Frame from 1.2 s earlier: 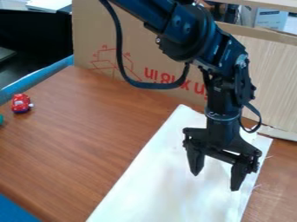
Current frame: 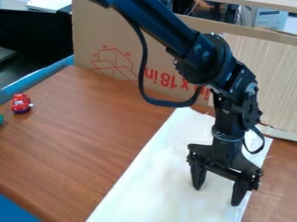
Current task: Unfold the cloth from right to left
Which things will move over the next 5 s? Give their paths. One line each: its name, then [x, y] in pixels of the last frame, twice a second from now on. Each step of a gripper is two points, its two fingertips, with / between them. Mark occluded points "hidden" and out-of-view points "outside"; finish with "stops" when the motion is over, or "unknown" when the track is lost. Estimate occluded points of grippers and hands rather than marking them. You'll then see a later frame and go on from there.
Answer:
white cloth: [188, 178] [191, 178] [192, 178] [191, 177] [191, 177] [189, 177] [188, 176] [186, 175] [175, 171] [167, 169] [164, 166]
black robot gripper: [197, 190]/[234, 205] [206, 193]/[222, 201] [211, 196]/[218, 198] [199, 180]/[205, 182] [186, 164]/[192, 166] [174, 145]/[179, 146] [162, 131]/[167, 131] [147, 125]/[152, 125] [119, 114]/[124, 114] [102, 109]/[107, 109] [95, 105]/[100, 105]

